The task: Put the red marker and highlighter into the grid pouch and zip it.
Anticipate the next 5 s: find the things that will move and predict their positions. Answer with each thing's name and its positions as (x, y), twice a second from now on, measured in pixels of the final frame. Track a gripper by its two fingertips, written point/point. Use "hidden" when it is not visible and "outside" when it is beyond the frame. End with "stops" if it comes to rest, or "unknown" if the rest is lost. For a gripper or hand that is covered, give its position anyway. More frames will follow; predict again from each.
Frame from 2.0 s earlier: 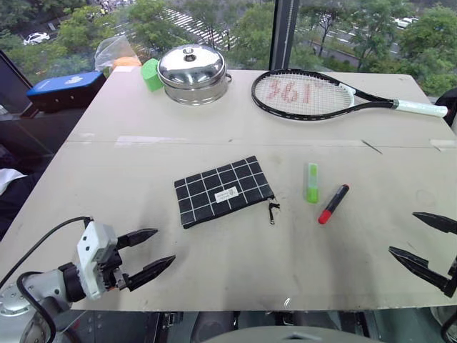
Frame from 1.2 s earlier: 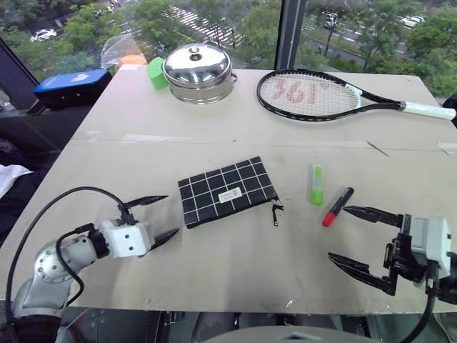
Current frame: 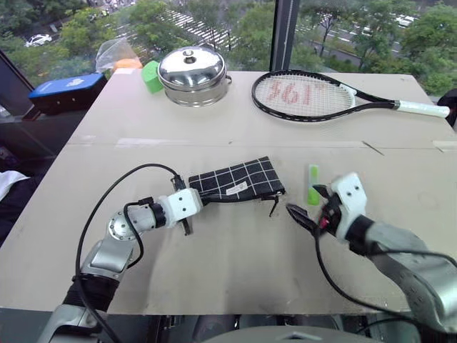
black grid pouch: (237, 182) (246, 179) (246, 177) (261, 168) (280, 161) (282, 161) (281, 159) (275, 166) (264, 163) (256, 161) (254, 154)
left gripper: (217, 193)/(217, 198) (221, 189)/(221, 194) (222, 190)/(223, 195) (234, 178)/(235, 184) (251, 168)/(251, 173) (254, 164)/(255, 169) (251, 166)/(252, 171) (248, 171)/(250, 176) (243, 169)/(245, 174) (239, 165)/(241, 170) (233, 159)/(235, 164)
right gripper: (286, 205)/(312, 186) (269, 198)/(294, 191) (283, 182)/(287, 178) (271, 184)/(276, 181) (253, 187)/(258, 184) (233, 186)/(236, 182) (275, 179)/(281, 173) (264, 176)/(268, 171) (250, 170)/(254, 165) (255, 176)/(268, 147) (292, 191)/(315, 179)

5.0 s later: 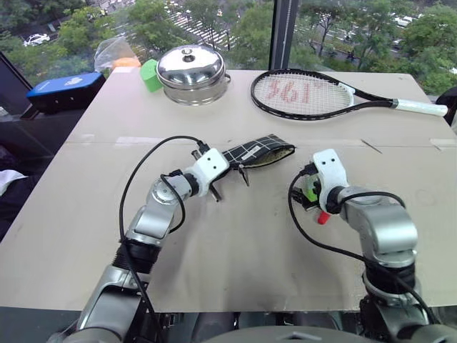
black grid pouch: (254, 154) (255, 154) (262, 156) (266, 159) (271, 162) (274, 164) (275, 164) (278, 162) (277, 164) (282, 163) (282, 162)
green highlighter: (312, 184) (311, 179) (291, 167) hidden hidden hidden hidden hidden hidden hidden hidden
red and black marker: (333, 204) (336, 205) (329, 204) (331, 204) (333, 204) (332, 202) (322, 179) hidden (287, 161) hidden hidden
left gripper: (233, 159)/(235, 164) (234, 159)/(236, 164) (239, 161)/(241, 166) (243, 163)/(244, 168) (247, 165)/(248, 170) (250, 166)/(251, 171) (252, 168)/(253, 173) (256, 168)/(257, 173) (252, 167)/(254, 172) (253, 164)/(254, 169) (244, 169)/(248, 178)
right gripper: (292, 191)/(315, 179) (307, 191)/(318, 185) (291, 171)/(294, 164) (300, 181)/(311, 175) (316, 197)/(338, 194) (326, 200)/(336, 199) (322, 183)/(327, 177) (283, 167)/(286, 160) (274, 186)/(288, 164) (258, 181)/(274, 166) (282, 187)/(292, 179)

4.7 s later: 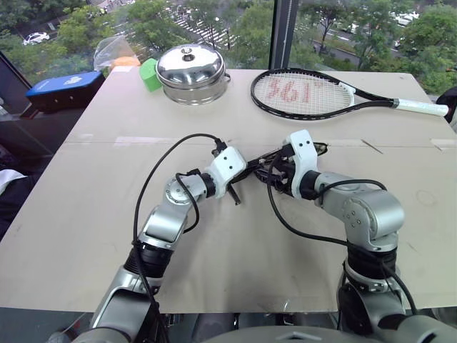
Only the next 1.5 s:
black grid pouch: (283, 158) (282, 165) (281, 172) (280, 177)
left gripper: (253, 163)/(255, 168) (237, 172)/(243, 186) (221, 182)/(231, 203) (211, 187)/(224, 214)
right gripper: (254, 172)/(259, 169) (301, 197)/(315, 186) (348, 223)/(370, 203) (376, 238)/(403, 213)

